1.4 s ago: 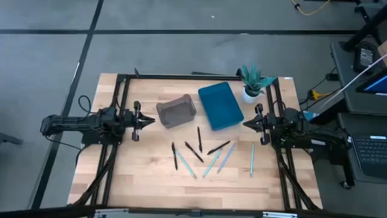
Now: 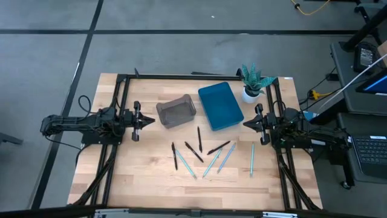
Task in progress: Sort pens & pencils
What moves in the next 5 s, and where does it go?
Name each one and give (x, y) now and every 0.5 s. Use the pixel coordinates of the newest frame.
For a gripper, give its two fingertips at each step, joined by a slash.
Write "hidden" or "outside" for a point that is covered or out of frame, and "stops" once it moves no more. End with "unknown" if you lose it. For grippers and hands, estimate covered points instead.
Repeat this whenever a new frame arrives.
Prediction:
robot's left gripper: (155, 120)/(155, 121) (155, 120)/(155, 121) (155, 120)/(155, 121) (155, 120)/(155, 121) (155, 120)/(155, 121) (155, 120)/(155, 122) (155, 119)/(155, 120) (154, 120)/(154, 121) (158, 120)/(158, 120) (177, 114)/(177, 114) (179, 122)/(179, 122)
robot's right gripper: (244, 124)/(243, 124) (244, 124)/(243, 124) (244, 124)/(243, 124) (244, 124)/(243, 124) (244, 125)/(243, 124) (244, 124)/(243, 124) (244, 124)/(244, 123) (243, 121)/(243, 121) (244, 121)/(244, 121) (237, 119)/(237, 118) (240, 125)/(240, 124)

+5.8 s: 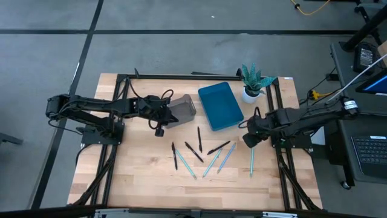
light teal pencil: (252, 160) (252, 160) (252, 160) (252, 160) (252, 160) (252, 160) (252, 160) (251, 160) (250, 160) (247, 156) (239, 139)
robot's right gripper: (253, 141)/(253, 140) (252, 150)/(253, 150) (253, 152)/(255, 152) (252, 153)/(256, 152) (250, 155)/(255, 154) (250, 158)/(255, 158) (250, 159)/(254, 158) (251, 159)/(252, 159) (251, 159)/(252, 159) (248, 155)/(249, 154) (238, 140)/(239, 139)

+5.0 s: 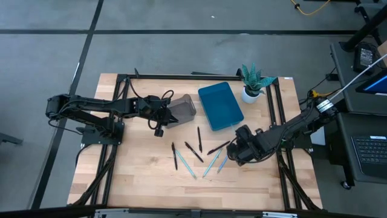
light teal pencil: (239, 139) (236, 127) (235, 120) (233, 112) (231, 105) (224, 103) (224, 104) (222, 106) (221, 109) (220, 110) (224, 107)
robot's right gripper: (238, 140)/(239, 139) (235, 124)/(236, 124) (235, 119)/(235, 119) (236, 108)/(237, 107) (226, 101)/(227, 101) (222, 101)/(223, 101) (222, 103)/(222, 102) (221, 107)/(221, 106) (219, 108)/(220, 108) (218, 108)/(220, 106) (216, 103)/(217, 101)

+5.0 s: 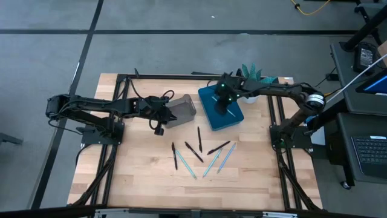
robot's left gripper: (177, 119)/(177, 119) (178, 118)/(178, 119) (178, 121)/(178, 122) (178, 129)/(178, 129) stops
robot's right gripper: (216, 103)/(217, 101) (219, 109)/(220, 106) (222, 132)/(222, 129) (223, 148)/(222, 145) (225, 154)/(224, 150) (228, 160)/(226, 156) (229, 160)/(227, 156) (229, 160)/(227, 157) (229, 160)/(229, 159) (229, 160)/(229, 159) (224, 161)/(224, 160)

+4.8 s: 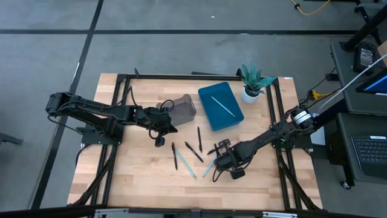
light blue pencil: (227, 158) (224, 156) (220, 148) (222, 136) (224, 124) (226, 116) (227, 115) (229, 114) (228, 110) (229, 107) (228, 105)
robot's right gripper: (226, 161)/(226, 160) (222, 158)/(221, 157) (220, 147)/(220, 146) (220, 135)/(220, 134) (224, 123)/(224, 122) (226, 115)/(226, 114) (226, 111)/(226, 110) (224, 109)/(224, 108) (225, 105)/(226, 104) stops

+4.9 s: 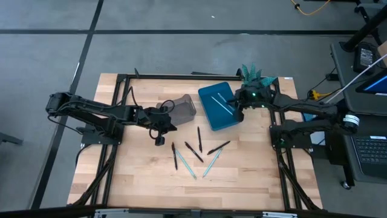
light blue pencil: (229, 105) (224, 105) (221, 107) (219, 109) (218, 112) stops
robot's right gripper: (226, 103)/(226, 102) (222, 103)/(222, 103) (219, 105)/(220, 104) (219, 105)/(220, 103) (217, 100)/(217, 98) (213, 102)/(213, 100) (212, 128)/(211, 126) (215, 138)/(214, 134) (216, 148)/(214, 143) (217, 154)/(214, 150) (215, 161)/(212, 157)

